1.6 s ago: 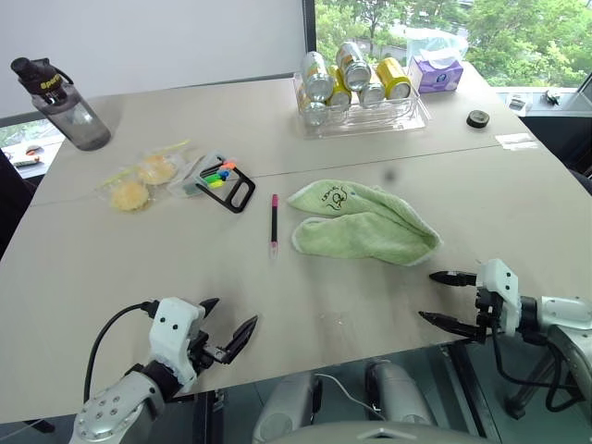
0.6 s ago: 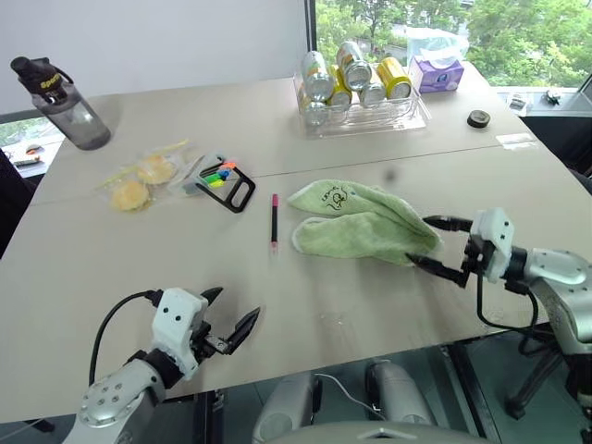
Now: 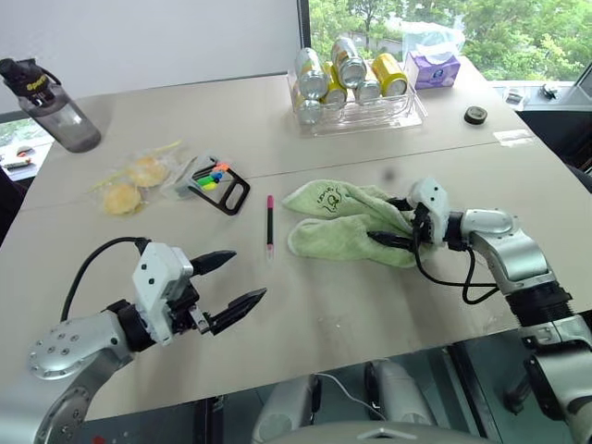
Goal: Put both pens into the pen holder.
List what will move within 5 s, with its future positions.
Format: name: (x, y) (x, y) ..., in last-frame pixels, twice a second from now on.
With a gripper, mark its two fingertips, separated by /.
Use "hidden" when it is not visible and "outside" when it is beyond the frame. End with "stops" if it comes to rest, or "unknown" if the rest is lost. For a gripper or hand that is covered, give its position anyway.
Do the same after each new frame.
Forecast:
green towel: (359, 224) (365, 206) (381, 194) (434, 200) (487, 207) stops
black pen with blue cap: hidden hidden hidden hidden (366, 227) (366, 227) (366, 227) (367, 224) (298, 188) (289, 183) (249, 161)
left gripper: (237, 252)/(267, 289) (244, 251)/(273, 290) (251, 247)/(279, 288) (257, 235)/(285, 276) (263, 223)/(291, 264) (286, 215)/(304, 258) (266, 232)/(280, 278) (272, 213)/(293, 254) (296, 157)/(304, 154) (288, 149)/(294, 148) (270, 125)/(278, 134)
right gripper: (379, 201)/(366, 233) (382, 186)/(376, 203) (400, 176)/(396, 181) (475, 184)/(462, 196) (549, 193)/(527, 210) (452, 202)/(440, 222) (375, 217)/(367, 239) (376, 224)/(373, 230) (316, 199)/(312, 208) (330, 192)/(321, 211) (381, 174)/(368, 202)

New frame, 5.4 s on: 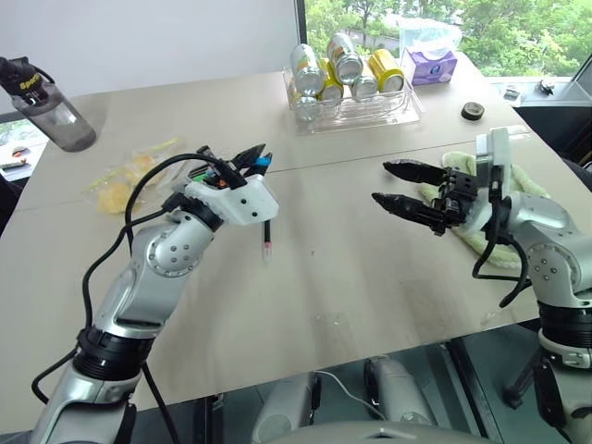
black pen with blue cap: (237, 170) (225, 171) (213, 172) hidden hidden hidden (195, 178) stops
black pen with pink cap: (267, 228) (267, 227) (267, 226) (267, 225) (267, 225) (267, 225) (267, 225) (265, 225) (317, 192) (337, 191) (330, 202)
left gripper: (265, 144)/(272, 153) (251, 138)/(266, 156) (237, 131)/(259, 160) (221, 122)/(254, 164) (219, 143)/(258, 174) (226, 196)/(275, 211) (233, 241)/(289, 241) (256, 241)/(264, 241) (308, 207)/(314, 212) (326, 210)/(332, 215) (328, 216)/(335, 222)
right gripper: (383, 164)/(372, 194) (381, 164)/(370, 194) (380, 164)/(367, 194) (378, 164)/(365, 194) (375, 170)/(362, 201) (367, 185)/(354, 215) (361, 196)/(348, 226) (362, 196)/(349, 226) (352, 187)/(334, 197) (337, 160)/(332, 162) (326, 168)/(322, 171)

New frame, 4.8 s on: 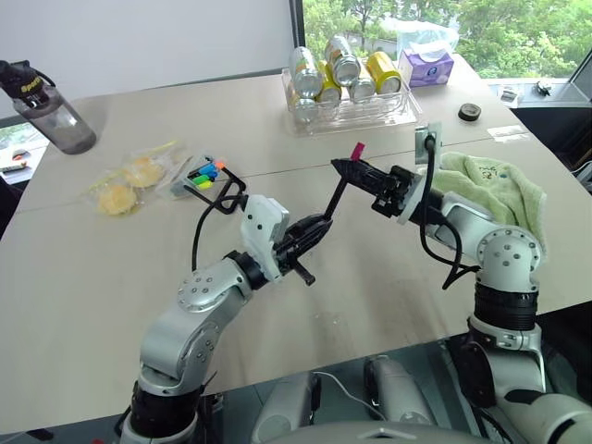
black pen with pink cap: (338, 194) (319, 213) (296, 214) (263, 187) (238, 166) (230, 166) (219, 172) (211, 177) (212, 182) (212, 183) (206, 177)
left gripper: (326, 215)/(333, 220) (331, 217)/(338, 226) (324, 208)/(330, 218) (289, 171)/(295, 179) (257, 133)/(263, 141) (244, 131)/(251, 138) (232, 143)/(238, 151) (220, 152)/(228, 161) (204, 143)/(228, 173) (199, 141)/(229, 177) (204, 152)/(222, 170)
right gripper: (336, 159)/(331, 161) (312, 182)/(309, 187) (311, 185)/(304, 200) (353, 155)/(336, 177) (384, 132)/(368, 153) (384, 139)/(368, 161) (383, 144)/(368, 166) (382, 144)/(366, 166) stops

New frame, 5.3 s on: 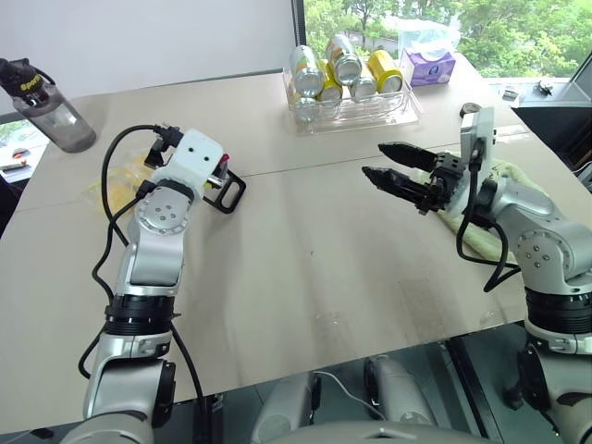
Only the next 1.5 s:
left gripper: (207, 159)/(218, 166) (203, 155)/(229, 163) (199, 149)/(242, 158) (218, 141)/(262, 164)
right gripper: (378, 145)/(362, 167) (378, 145)/(362, 167) (378, 145)/(362, 167) (382, 158)/(366, 181)

